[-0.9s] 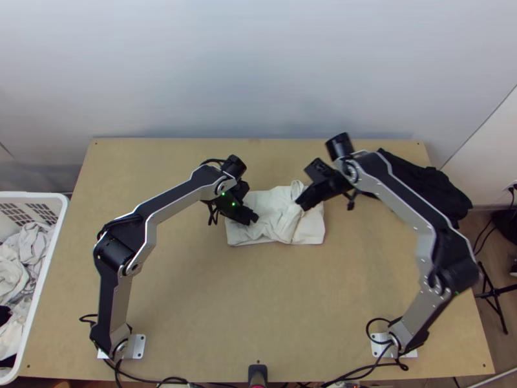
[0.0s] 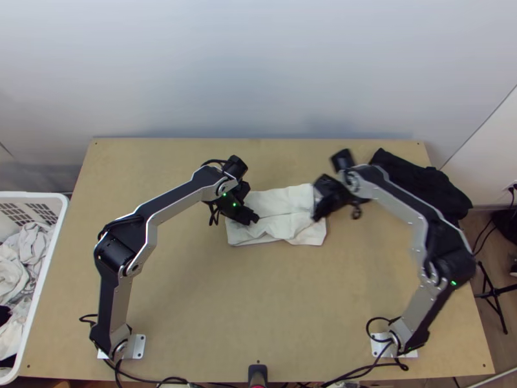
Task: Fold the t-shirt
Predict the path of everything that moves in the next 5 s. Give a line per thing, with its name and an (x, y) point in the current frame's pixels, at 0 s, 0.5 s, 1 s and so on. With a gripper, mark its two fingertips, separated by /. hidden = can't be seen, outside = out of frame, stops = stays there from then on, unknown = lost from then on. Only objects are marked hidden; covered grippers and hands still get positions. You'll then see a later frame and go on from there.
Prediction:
white t-shirt: (275, 216) (276, 216) (270, 216) (266, 216) (265, 216) (265, 215) (280, 196) (300, 172) (350, 158) (393, 149) (402, 166)
robot's left gripper: (240, 227)/(247, 231) (240, 229)/(246, 232) (235, 224)/(250, 231) (229, 207)/(250, 216) (215, 200)/(236, 208) (191, 203)/(213, 209) (172, 215)/(195, 219) (161, 223)/(185, 226) (158, 228)/(181, 231) (158, 230)/(180, 234) (158, 234)/(180, 238)
robot's right gripper: (315, 213)/(315, 213) (339, 208)/(339, 208) (307, 216)/(313, 210) (312, 210)/(329, 204) (302, 214)/(317, 213) (287, 222)/(301, 221) (284, 211)/(285, 210) (305, 166)/(307, 166) (359, 138)/(361, 138) (397, 136)/(399, 136) (416, 161)/(417, 162)

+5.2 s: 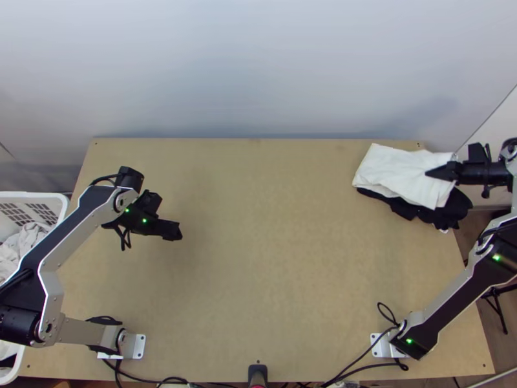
robot's left gripper: (160, 235)/(182, 239) (163, 236)/(185, 241) (162, 234)/(184, 238) (154, 219)/(177, 224) (141, 217)/(166, 222) (124, 221)/(152, 227) (117, 223)/(146, 228) (112, 230)/(143, 235) (111, 231)/(141, 236) (103, 233)/(134, 235) (101, 233)/(132, 235)
robot's right gripper: (423, 172)/(424, 173) (434, 182)/(443, 188) (455, 177)/(476, 183) (459, 161)/(488, 163) (403, 174)/(439, 170) (387, 183)/(425, 179) (375, 202)/(413, 196) (373, 216)/(408, 211) (380, 227)/(417, 223) (377, 234)/(413, 228) (376, 235)/(411, 230)

